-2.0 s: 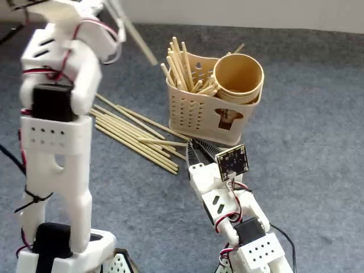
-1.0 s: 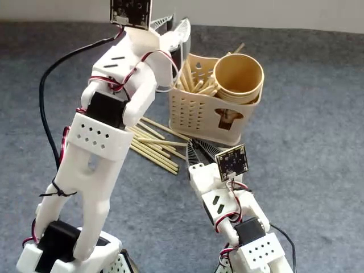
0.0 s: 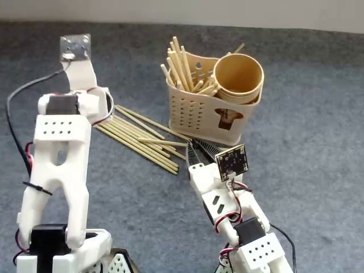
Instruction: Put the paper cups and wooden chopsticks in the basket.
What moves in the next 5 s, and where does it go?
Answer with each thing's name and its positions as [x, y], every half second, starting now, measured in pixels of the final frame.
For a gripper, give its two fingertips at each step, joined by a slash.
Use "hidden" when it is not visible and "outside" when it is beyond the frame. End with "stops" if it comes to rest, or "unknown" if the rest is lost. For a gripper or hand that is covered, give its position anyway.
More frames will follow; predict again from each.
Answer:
wooden chopstick: [136, 150] [136, 150] [136, 150] [136, 150] [135, 150] [134, 152] [134, 152] [118, 163] [105, 173] [94, 151] [109, 91]
left gripper: [88, 109]/[107, 108] [94, 128]/[112, 128] [96, 136]/[112, 136] [93, 133]/[109, 131] [94, 135]/[109, 131] [94, 148]/[106, 146] [96, 138]/[110, 133] [102, 140]/[109, 138] [98, 147]/[103, 146] [85, 123]/[90, 122] [102, 76]/[108, 75]

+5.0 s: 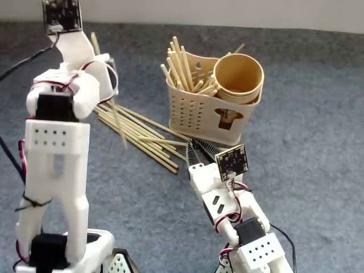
wooden chopstick: [109, 91] [148, 35] [173, 41] [183, 74] [184, 83] stops
wooden chopstick: [138, 145] [138, 145] [138, 145] [138, 145] [138, 145] [138, 145] [138, 145] [137, 145] [134, 149] [134, 148] [130, 155]
left gripper: [102, 76]/[108, 75] [125, 0]/[131, 0] [160, 2]/[167, 1] [167, 16]/[182, 18] [116, 67]/[135, 67] [94, 114]/[113, 114] [99, 127]/[116, 127] [105, 130]/[119, 127] [100, 134]/[113, 133] [99, 132]/[112, 130] [97, 138]/[110, 137]

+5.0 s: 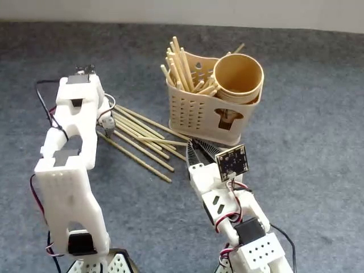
wooden chopstick: [130, 155] [109, 172] [111, 149] [114, 126] [120, 105] [144, 93] [168, 81] [182, 76] [182, 80] [182, 84] [183, 85]
left gripper: [97, 138]/[110, 137] [103, 140]/[107, 139] [105, 120]/[110, 120] [107, 101]/[112, 100] [112, 80]/[118, 79] [133, 51]/[144, 52] [155, 23]/[170, 25] [151, 28]/[170, 29] [111, 81]/[129, 80] [70, 135]/[88, 131] [53, 161]/[70, 155]
right gripper: [189, 140]/[193, 139] [189, 140]/[193, 139] [189, 140]/[193, 139] [189, 140]/[193, 139] [189, 140]/[193, 139] [189, 140]/[193, 139] [189, 140]/[193, 139] [189, 144]/[193, 143] [187, 154]/[191, 152] [185, 164]/[190, 161] [176, 165]/[181, 161]

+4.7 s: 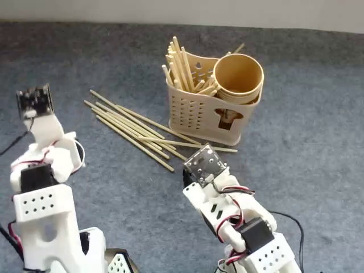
wooden chopstick: [188, 145] [188, 145] [188, 145] [188, 145] [188, 145] [188, 145] [187, 148] [186, 152] [183, 149] [176, 122] [183, 74]
wooden chopstick: [146, 137] [146, 137] [146, 137] [146, 137] [146, 137] [146, 137] [143, 134] [140, 131] [136, 117] [131, 64] [164, 28]
left gripper: [54, 156]/[72, 151] [52, 164]/[69, 158] [50, 171]/[66, 165] [48, 177]/[64, 171] stops
right gripper: [185, 168]/[189, 165] [170, 163]/[175, 158] [154, 157]/[161, 150] [143, 152]/[150, 144] [147, 151]/[155, 141] [151, 150]/[159, 138] [151, 147]/[158, 137] [150, 143]/[155, 136] [149, 133]/[153, 128] [148, 95]/[153, 91] [168, 44]/[175, 41]

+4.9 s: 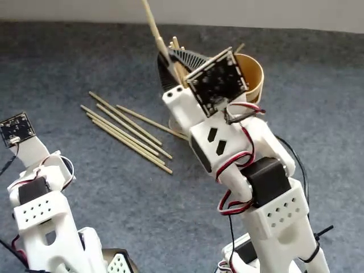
wooden chopstick: [179, 80] [200, 51] [208, 47] [208, 59] [187, 63] stops
wooden chopstick: [156, 31] [198, 13] [218, 13] [222, 24] [225, 47] stops
wooden chopstick: [132, 147] [132, 147] [132, 147] [132, 147] [132, 147] [132, 147] [132, 147] [132, 147] [132, 147] [128, 149] [119, 153]
wooden chopstick: [126, 139] [126, 139] [126, 139] [126, 139] [126, 139] [126, 139] [126, 139] [126, 139] [126, 139] [123, 140] [115, 142]
wooden chopstick: [119, 130] [119, 130] [119, 130] [119, 130] [119, 130] [119, 130] [119, 130] [119, 130] [119, 130] [117, 131] [111, 131]
left gripper: [48, 177]/[64, 171] [48, 177]/[64, 171] [48, 177]/[64, 171] [48, 177]/[64, 171] [48, 177]/[64, 171] [48, 177]/[64, 171] [49, 176]/[65, 169] [57, 158]/[73, 153] [77, 134]/[93, 129] [92, 130]/[106, 125] [93, 129]/[104, 125]
right gripper: [161, 52]/[168, 48] [194, 15]/[202, 14] [211, 11]/[219, 10] [217, 28]/[226, 28] [210, 39]/[230, 36] [219, 72]/[234, 69] [218, 122]/[227, 121] [213, 145]/[221, 144] [211, 144]/[219, 142] [208, 145]/[216, 143] [208, 145]/[216, 143]

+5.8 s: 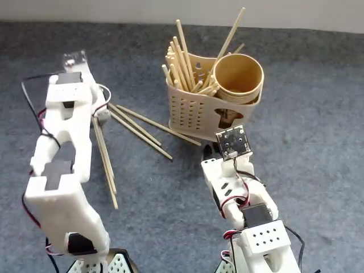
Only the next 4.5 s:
wooden chopstick: [104, 161] [111, 150] [123, 169] [118, 172] stops
wooden chopstick: [102, 147] [108, 132] [101, 75] [109, 27] [145, 13] [177, 23] [186, 43] [187, 69] [185, 89] [185, 91]
wooden chopstick: [101, 133] [106, 102] [101, 50] hidden hidden [183, 14] [188, 29] [182, 115] [169, 228] [172, 227]
left gripper: [94, 126]/[101, 125] [101, 98]/[108, 97] [96, 52]/[104, 51] [102, 9]/[110, 8] [142, 0]/[152, 0] [176, 0]/[186, 0] [184, 13]/[196, 14] [181, 23]/[196, 27] [155, 38]/[173, 45] [129, 58]/[146, 64]

